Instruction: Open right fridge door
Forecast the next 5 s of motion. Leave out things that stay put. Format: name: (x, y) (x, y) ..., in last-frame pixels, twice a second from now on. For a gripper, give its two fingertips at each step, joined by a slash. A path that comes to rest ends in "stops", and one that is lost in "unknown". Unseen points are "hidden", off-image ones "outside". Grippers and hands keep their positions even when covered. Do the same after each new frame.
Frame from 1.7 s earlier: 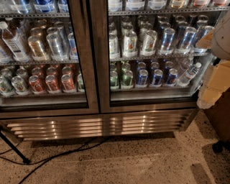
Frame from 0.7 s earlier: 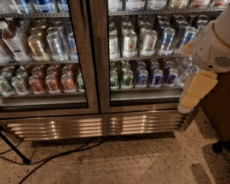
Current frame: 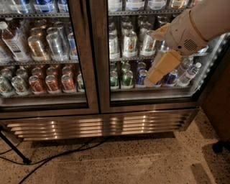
robot gripper: (152, 34)/(146, 84) (143, 31)/(136, 79) (134, 27)/(126, 74) (123, 23)/(116, 70) (118, 20)/(111, 66) (112, 16)/(107, 63) (104, 9)/(102, 56) (102, 7)/(101, 53) (100, 7)/(97, 50) (97, 8)/(93, 47) (95, 9)/(88, 44)

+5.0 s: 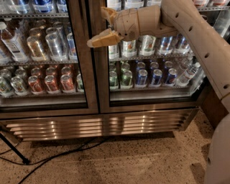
robot gripper: (95, 9)/(88, 44) (94, 10)/(89, 38) (93, 12)/(90, 32) (93, 13)/(91, 28) (94, 14)/(92, 26) (95, 14)/(93, 25) (95, 14)/(94, 22) (94, 14)/(94, 21) (94, 14)/(94, 21) stops

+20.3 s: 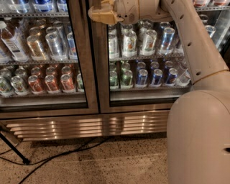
robot gripper: (90, 9)/(89, 15) (90, 9)/(89, 15) (90, 9)/(89, 15) (90, 9)/(89, 15) (90, 8)/(93, 26) (90, 7)/(96, 38) (89, 6)/(96, 40) (89, 6)/(96, 40) stops

